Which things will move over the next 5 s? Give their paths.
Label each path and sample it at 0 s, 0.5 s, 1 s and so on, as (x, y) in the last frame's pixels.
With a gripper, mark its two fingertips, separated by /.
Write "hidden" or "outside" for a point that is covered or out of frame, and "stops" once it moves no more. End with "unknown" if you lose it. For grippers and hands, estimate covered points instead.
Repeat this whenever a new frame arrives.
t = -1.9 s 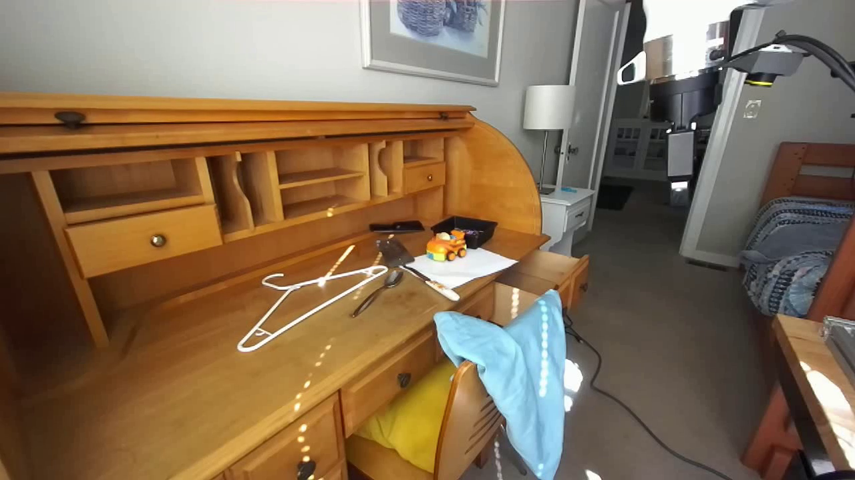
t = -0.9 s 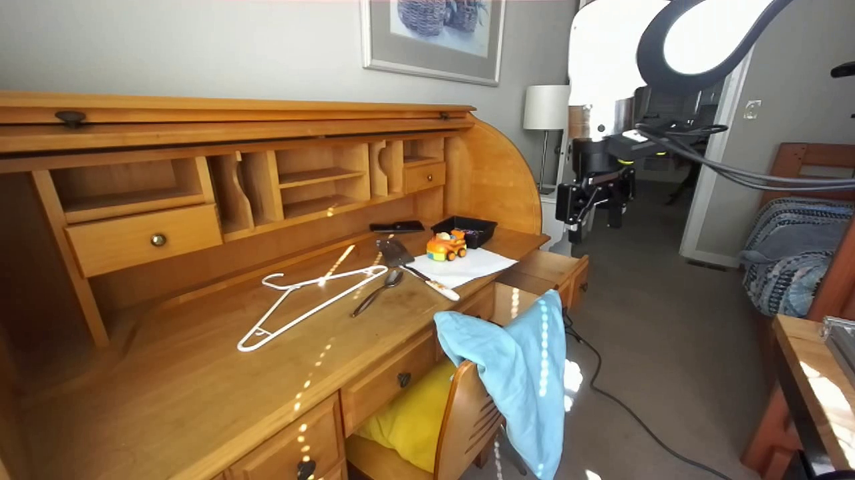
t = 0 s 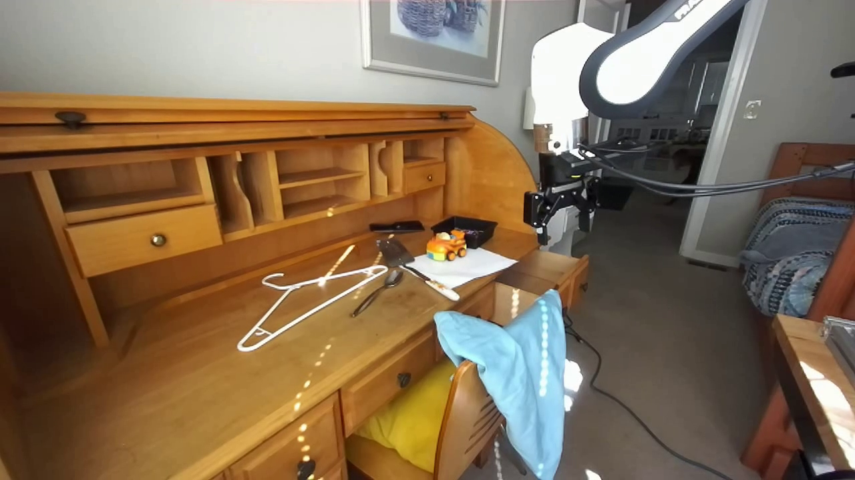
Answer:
black spatula with white handle: (415, 268) (415, 268) (415, 268) (415, 268) (415, 268) (417, 268) (421, 263) (433, 244) (452, 234) (484, 237) (516, 240)
gripper: (583, 230)/(545, 243) (521, 252)/(486, 258) (468, 259)/(436, 266) (447, 279)/(416, 289) (446, 277)/(415, 285) (439, 282)/(424, 285) (437, 280)/(429, 281) (438, 244)/(429, 245) (454, 230)/(445, 229) (492, 226)/(484, 224) (509, 237)/(501, 235)

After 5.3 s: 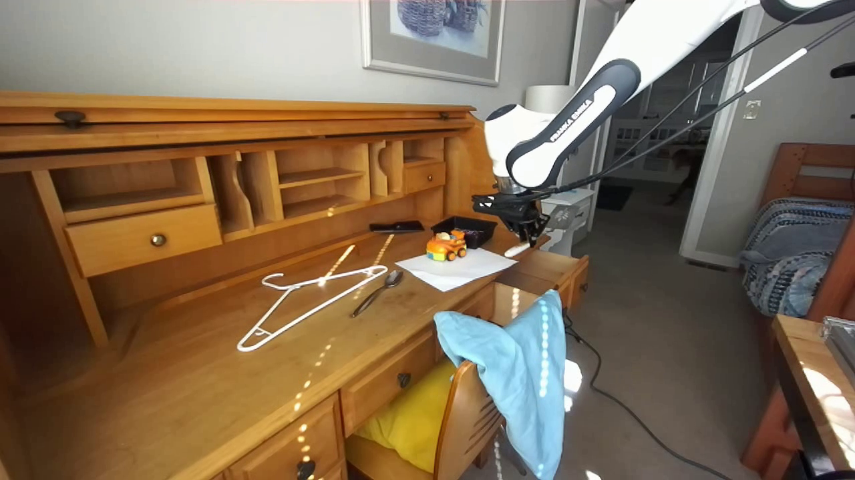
black spatula with white handle: (533, 241) (528, 248) (524, 254) (527, 256) (532, 261) (537, 266) (542, 273) (540, 276) (537, 277) (535, 277) (530, 275)
gripper: (532, 244)/(525, 242) (538, 253)/(531, 251) (519, 255)/(512, 253) (518, 257)/(511, 255) (527, 261)/(520, 259) (531, 268)/(524, 266) (545, 278)/(538, 276) (539, 282)/(533, 280) (531, 282)/(526, 279) stops

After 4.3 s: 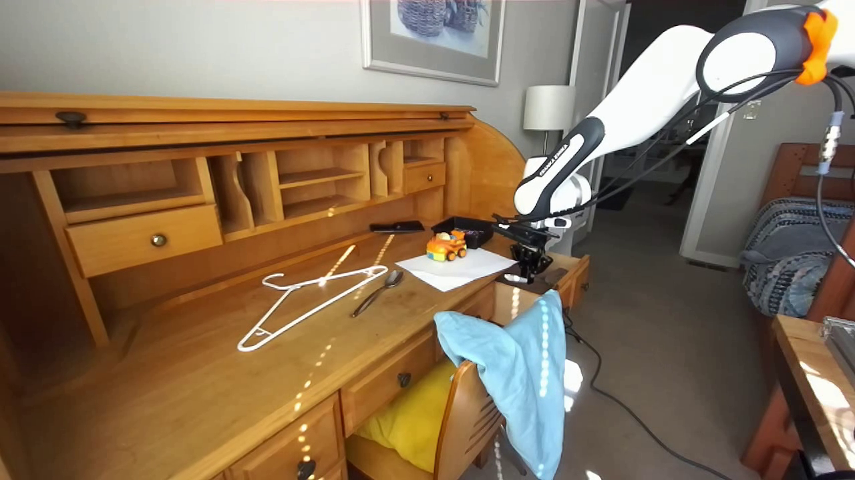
gripper: (531, 282)/(526, 279) (532, 283)/(526, 280) (532, 277)/(525, 275) (536, 276)/(529, 274) (538, 277)/(530, 275) (539, 284)/(532, 283) (541, 284)/(530, 282) (560, 281)/(535, 275) (565, 280)/(536, 273) (558, 265)/(531, 256) (572, 258)/(544, 255)

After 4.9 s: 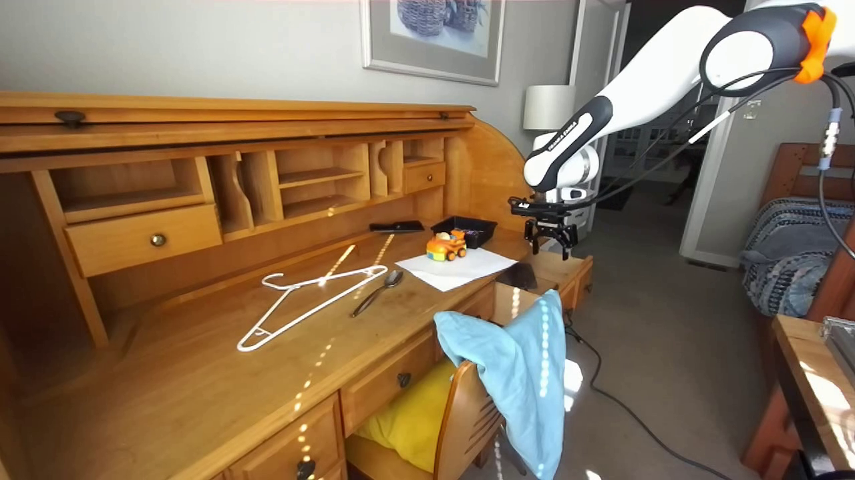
black spatula with white handle: (528, 283) (528, 283) (528, 283) (528, 283) (527, 283) (527, 283) (522, 282) (516, 280) stops
wooden desk drawer: (545, 284) (545, 284) (545, 284) (545, 284) (544, 284) (542, 284) (538, 284) stops
gripper: (566, 259)/(538, 253) (583, 262)/(554, 261) (595, 278)/(565, 276) (590, 291)/(567, 289) (575, 292)/(568, 291) (574, 292)/(567, 291) (564, 289)/(558, 287) (547, 284)/(541, 282) (547, 283)/(541, 282) (552, 280)/(544, 277) (552, 280)/(547, 278)

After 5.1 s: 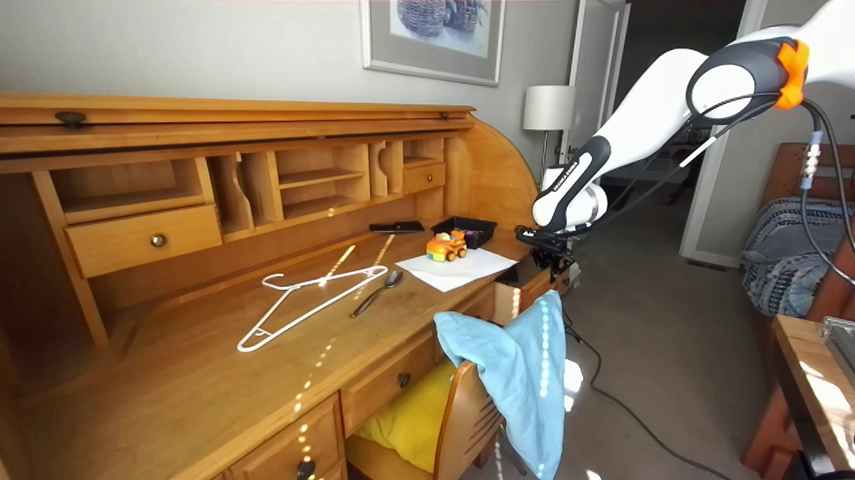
gripper: (553, 281)/(548, 279) (568, 272)/(554, 264) (584, 261)/(562, 247) (618, 267)/(590, 259) (644, 283)/(609, 283) (650, 292)/(614, 297) (644, 289)/(611, 296) (639, 289)/(623, 295) (615, 298)/(612, 299) (608, 298)/(608, 299) (588, 298)/(588, 298)

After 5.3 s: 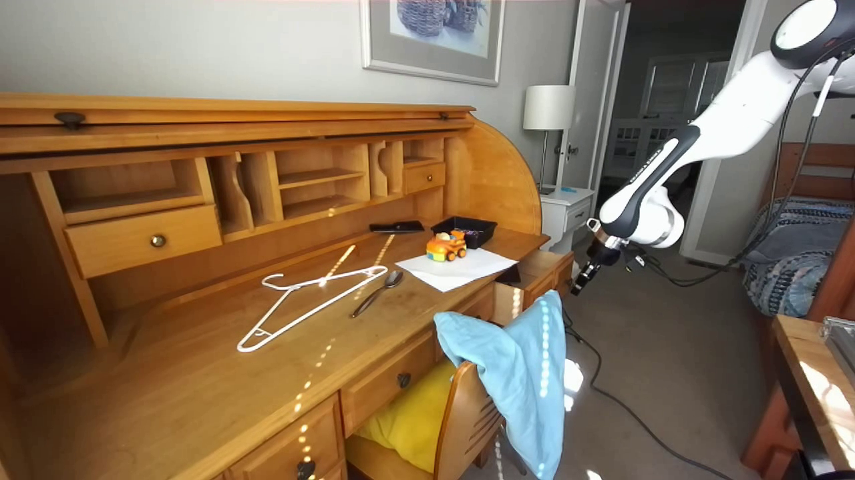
gripper: (577, 294)/(577, 294) (560, 288)/(560, 288) (551, 290)/(551, 290) (534, 281)/(534, 281) (525, 278)/(525, 278) (524, 281)/(524, 281) (543, 287)/(542, 287) (568, 284)/(568, 284) (591, 274)/(591, 274) (567, 258)/(567, 258) (570, 258)/(566, 259)

